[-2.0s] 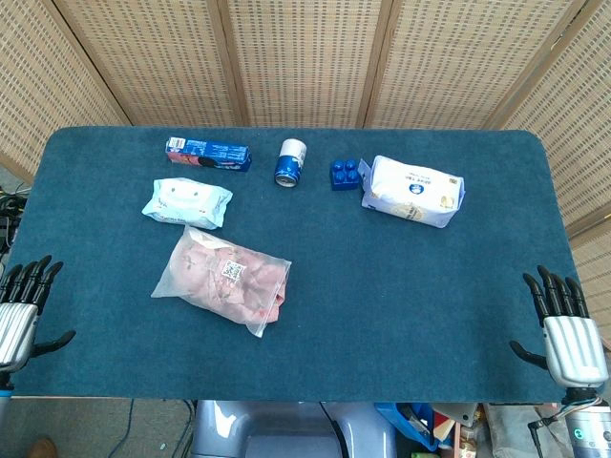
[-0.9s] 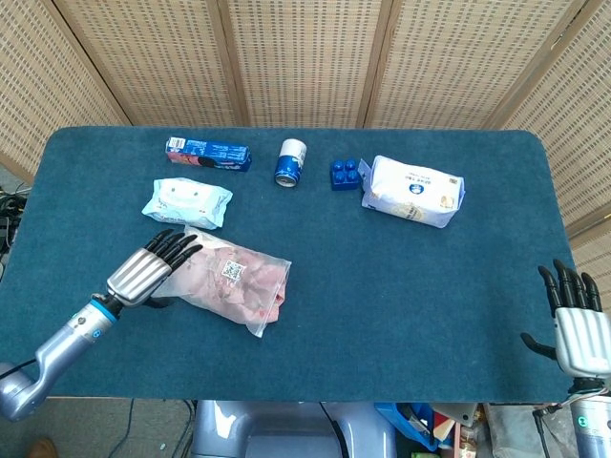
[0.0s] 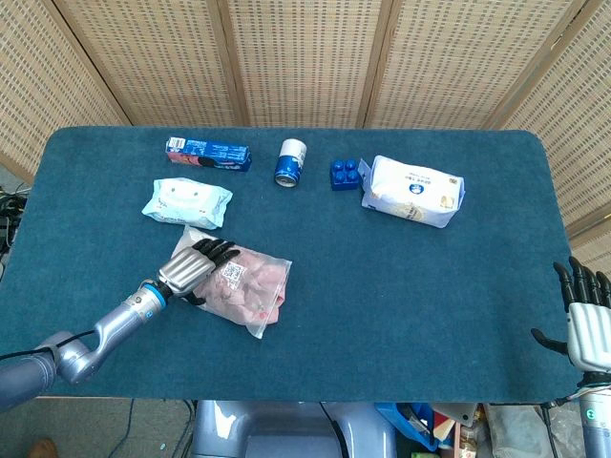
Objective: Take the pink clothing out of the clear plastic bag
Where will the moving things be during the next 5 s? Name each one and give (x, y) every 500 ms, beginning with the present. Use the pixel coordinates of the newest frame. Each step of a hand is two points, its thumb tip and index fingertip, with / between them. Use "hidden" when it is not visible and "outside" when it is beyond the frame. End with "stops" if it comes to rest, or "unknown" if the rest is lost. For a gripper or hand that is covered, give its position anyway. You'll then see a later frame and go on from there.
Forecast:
clear plastic bag: (225, 281) (221, 290) (262, 276) (303, 269) (332, 274) (342, 273) (349, 275) (351, 274) (349, 275) (331, 272) (310, 289)
pink floral clothing: (231, 281) (236, 290) (273, 275) (314, 270) (344, 274) (352, 273) (357, 275) (359, 275) (357, 276) (342, 273) (323, 292)
left robot hand: (204, 302)/(240, 251) (208, 303)/(226, 271) (245, 291)/(260, 253) (282, 286)/(300, 247) (312, 290)/(330, 251) (322, 289)/(339, 251) (327, 291)/(346, 253) (330, 290)/(348, 252) (327, 291)/(346, 252) (305, 280)/(338, 238) (263, 277)/(291, 220)
right robot hand: (532, 330)/(554, 262) (529, 331)/(549, 264) (491, 313)/(501, 242) (449, 300)/(445, 254) (408, 292)/(402, 248) (392, 295)/(384, 249) (395, 300)/(379, 243) (396, 299)/(376, 244) (390, 296)/(372, 257) (358, 290)/(362, 261) (336, 311)/(334, 283)

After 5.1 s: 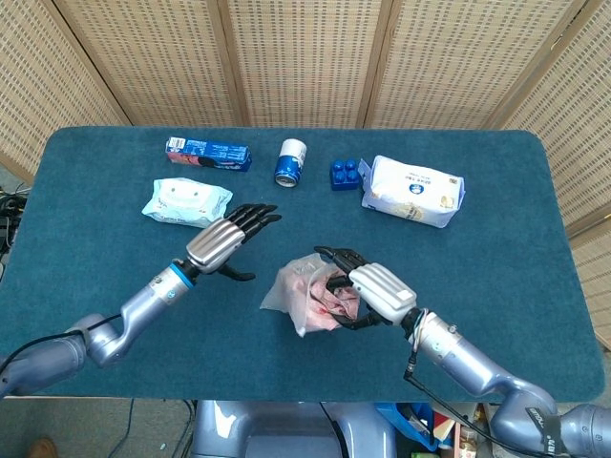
clear plastic bag: (305, 293) (317, 307) (319, 306) (320, 306) (320, 306) (320, 306) (322, 306) (323, 305) (324, 305) (325, 304) (313, 291)
pink floral clothing: (319, 296) (329, 309) (331, 307) (332, 307) (332, 307) (332, 307) (333, 307) (334, 306) (334, 306) (335, 305) (337, 294)
left robot hand: (255, 277)/(282, 217) (234, 289)/(267, 238) (252, 303)/(282, 270) (245, 314)/(266, 292) (254, 319)/(274, 298) (260, 319)/(278, 301) (267, 315)/(279, 302) (273, 313)/(281, 305) (277, 312)/(280, 307) (276, 310)/(278, 307) (255, 296)/(257, 292)
right robot hand: (331, 315)/(328, 287) (340, 318)/(337, 291) (348, 318)/(345, 290) (347, 317)/(345, 290) (347, 317)/(345, 290) (347, 317)/(345, 290) (348, 316)/(345, 289) (349, 316)/(346, 290) (349, 317)/(346, 290) (351, 314)/(347, 288) (362, 301)/(361, 276)

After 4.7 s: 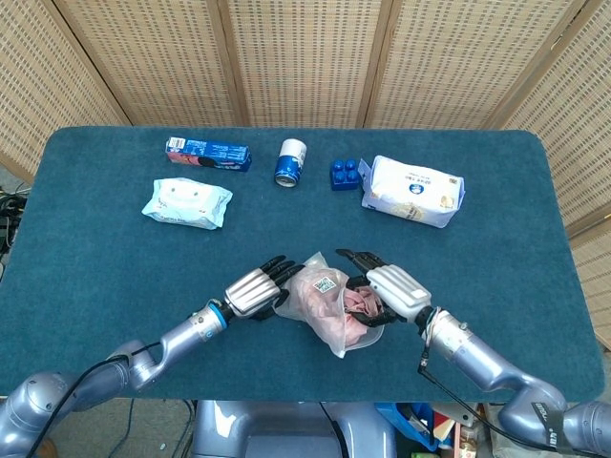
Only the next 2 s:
clear plastic bag: (326, 302) (304, 283) (223, 272) (171, 268) (163, 274)
pink floral clothing: (336, 303) (338, 288) (360, 291) (370, 294) (370, 294)
left robot hand: (275, 309)/(277, 306) (242, 287)/(244, 283) (153, 260)/(154, 254) (99, 261)/(100, 222) (82, 288)/(72, 221)
right robot hand: (351, 313)/(348, 287) (370, 293)/(370, 268) (408, 276)/(412, 250) (436, 278)/(437, 226) (475, 301)/(485, 231)

